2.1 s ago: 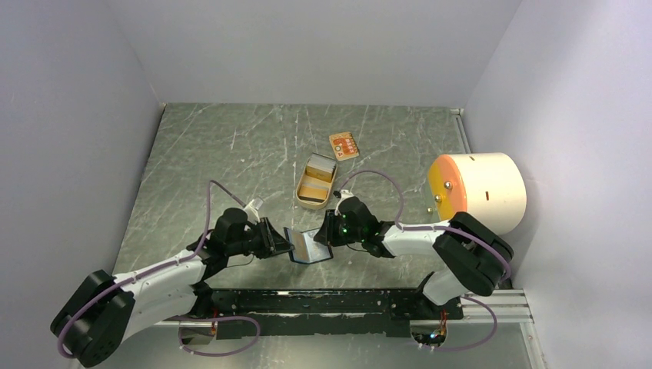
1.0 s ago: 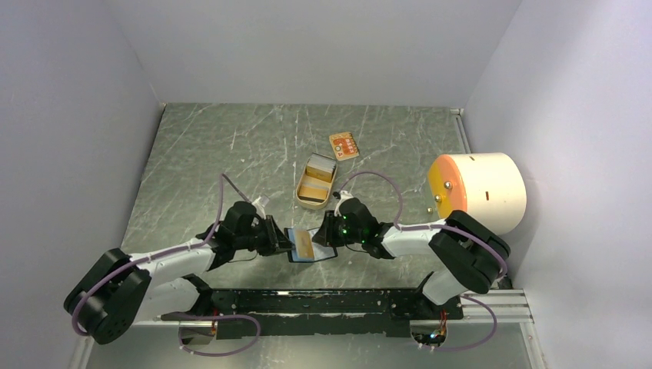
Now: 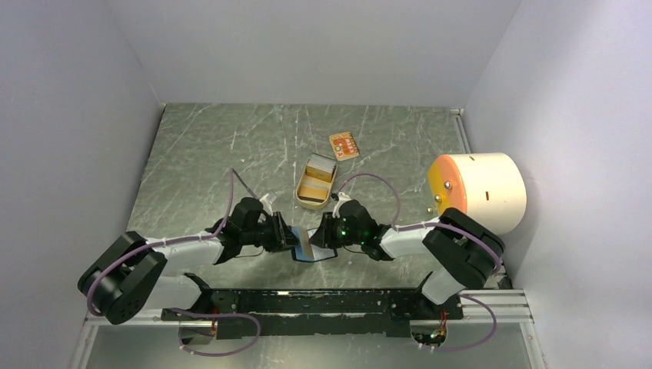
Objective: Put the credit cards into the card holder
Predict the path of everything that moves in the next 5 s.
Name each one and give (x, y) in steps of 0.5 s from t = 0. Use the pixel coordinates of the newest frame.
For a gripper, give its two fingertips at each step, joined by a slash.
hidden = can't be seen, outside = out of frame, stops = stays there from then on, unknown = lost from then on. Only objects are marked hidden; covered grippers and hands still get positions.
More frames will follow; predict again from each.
robot's left gripper: (299, 245)/(302, 243) (306, 241)/(307, 241) (301, 236)/(301, 235) (296, 244)/(296, 244) (312, 241)/(313, 241) (304, 247)/(308, 246) (302, 248)/(304, 248) stops
robot's right gripper: (310, 241)/(313, 241) (314, 238)/(321, 237) (327, 233)/(334, 232) (328, 238)/(333, 237) (326, 239)/(331, 238) (328, 228)/(338, 227) (318, 176)/(334, 170) (319, 174)/(332, 162) stops

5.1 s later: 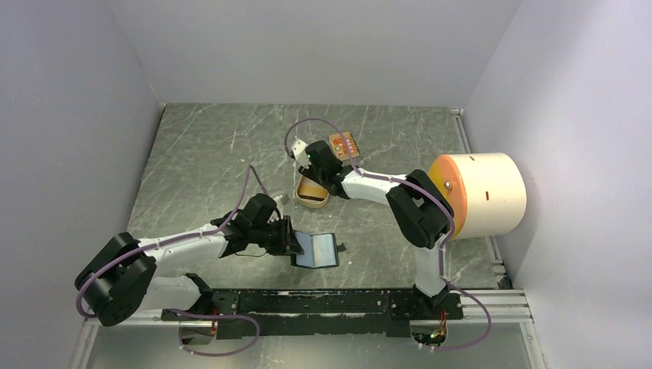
gold credit card: hidden hidden hidden hidden (311, 177) (316, 217) (315, 236) (316, 241) (314, 246) stops
robot's left gripper: (300, 253)/(304, 252) (300, 251)/(304, 250) (300, 251)/(304, 250) (299, 252)/(304, 251) (295, 250)/(301, 248) (289, 257)/(292, 256) (288, 259)/(290, 258) stops
robot's right gripper: (321, 172)/(329, 161) (323, 169)/(329, 160) (324, 167)/(328, 161) (321, 175)/(321, 175) (315, 177)/(315, 177) (319, 223)/(319, 223) (318, 239)/(318, 239) (317, 243)/(317, 243) (317, 249)/(317, 249) (315, 252)/(315, 252) (316, 254)/(317, 254)

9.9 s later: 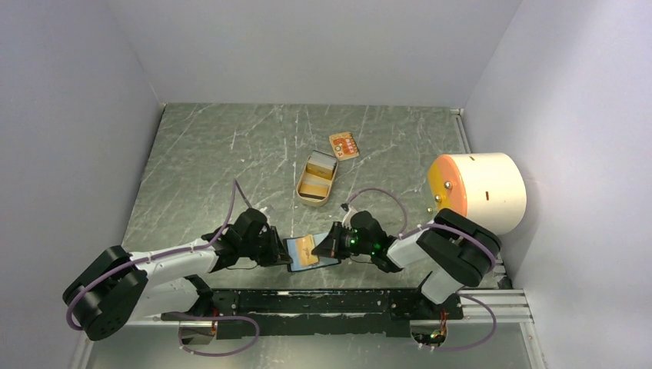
robot's left gripper: (290, 261)/(292, 260) (291, 260)/(294, 259) (292, 260)/(294, 259) (292, 260)/(295, 259) (293, 260)/(296, 258) (295, 257)/(296, 257) (299, 251)/(302, 250) (304, 251)/(305, 250) (302, 252)/(306, 251) (301, 248)/(306, 247) (304, 245)/(304, 245)

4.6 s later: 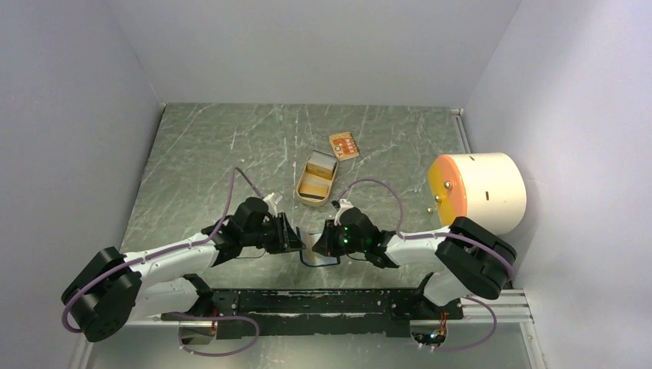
robot's right gripper: (313, 248)/(316, 248) (314, 248)/(316, 248) (314, 247)/(318, 247) (315, 247)/(318, 247) (317, 241)/(322, 240) (312, 245)/(316, 244) (311, 245)/(314, 244) (320, 235)/(329, 233) (314, 240)/(319, 239) (302, 248)/(307, 246) (303, 185)/(318, 178)

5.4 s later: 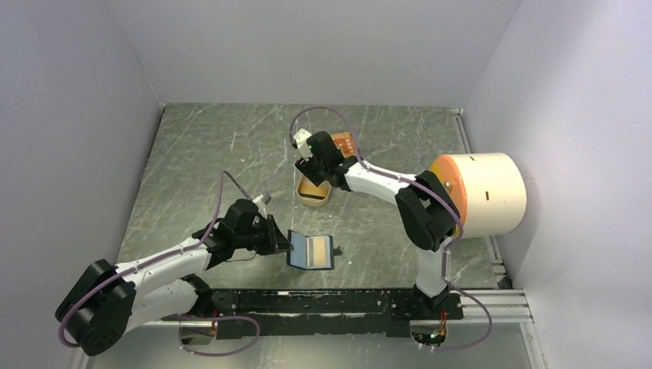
gold credit card: hidden hidden hidden hidden hidden hidden (320, 204) (317, 231) (315, 241) (314, 244) (316, 248)
robot's right gripper: (314, 174)/(327, 160) (319, 173)/(330, 158) (322, 168)/(330, 157) (323, 166)/(330, 157) (323, 161)/(328, 155) (321, 164)/(321, 164) (319, 186)/(319, 186) (319, 233)/(319, 233) (316, 241)/(316, 241) (315, 245)/(315, 245) (317, 248)/(317, 248)

